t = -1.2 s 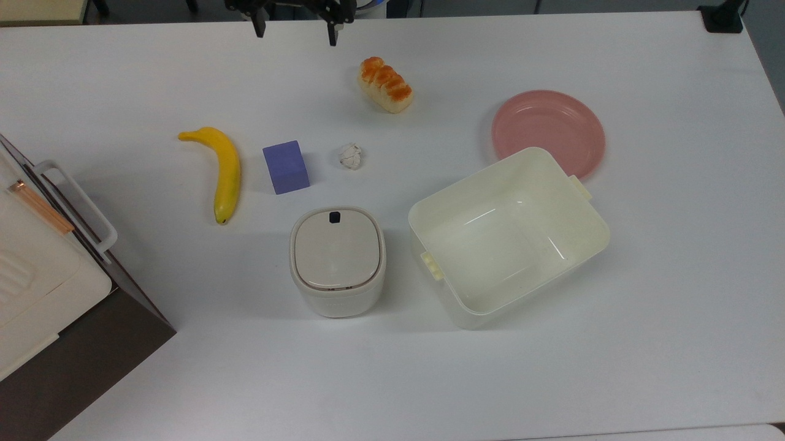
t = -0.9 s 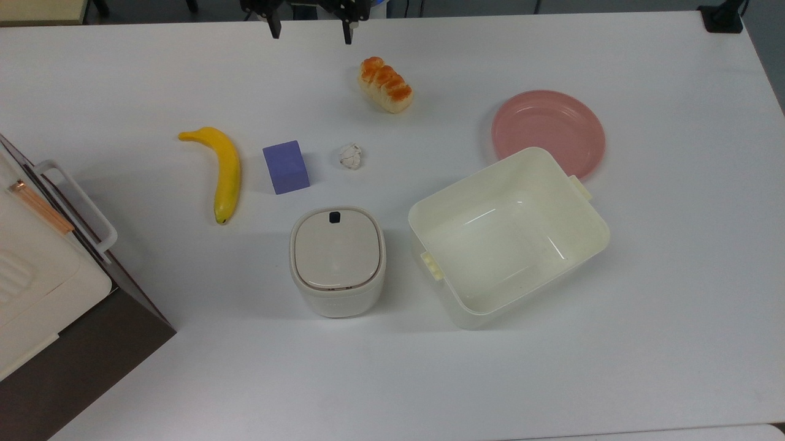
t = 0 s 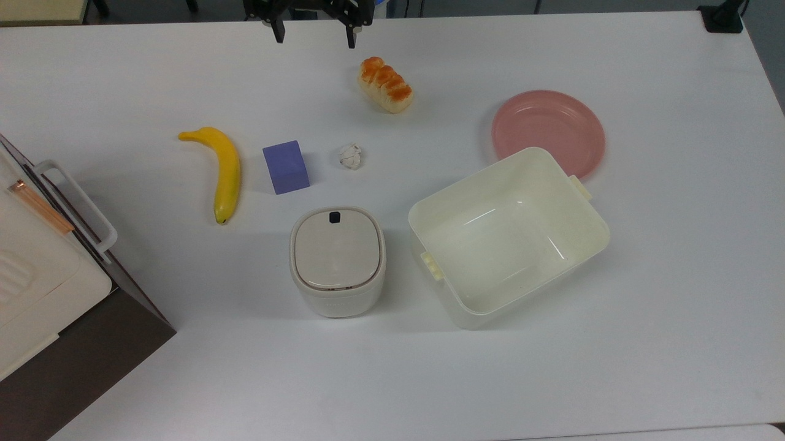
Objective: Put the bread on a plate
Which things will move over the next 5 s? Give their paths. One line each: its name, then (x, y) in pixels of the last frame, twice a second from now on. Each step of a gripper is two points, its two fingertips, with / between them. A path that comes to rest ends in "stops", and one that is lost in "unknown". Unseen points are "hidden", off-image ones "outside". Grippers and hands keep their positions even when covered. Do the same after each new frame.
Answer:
gripper: (284, 37)/(349, 42) (291, 40)/(351, 44) (288, 39)/(351, 43) (291, 40)/(352, 44) (294, 42)/(350, 44) (299, 44)/(346, 45) (296, 44)/(349, 44) (297, 47)/(350, 47) (331, 68)/(383, 63) (348, 73)/(394, 57) (369, 67)/(406, 45)

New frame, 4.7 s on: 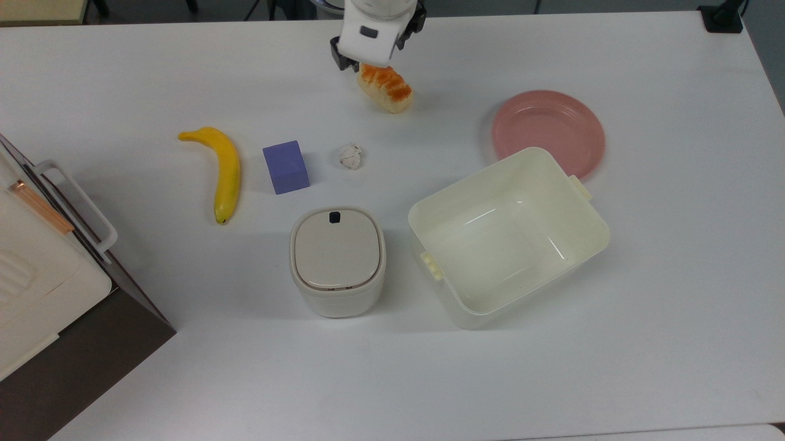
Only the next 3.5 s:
golden bread roll: (385, 86) (385, 86) (386, 85) (392, 84) (447, 91) (541, 107) (551, 122) (554, 130)
gripper: (356, 64)/(397, 44) (376, 81)/(410, 59) (379, 91)/(405, 72) (384, 89)/(402, 78) (438, 87)/(462, 80) (532, 104)/(560, 102) (539, 98)/(589, 97) (426, 45)/(488, 47)

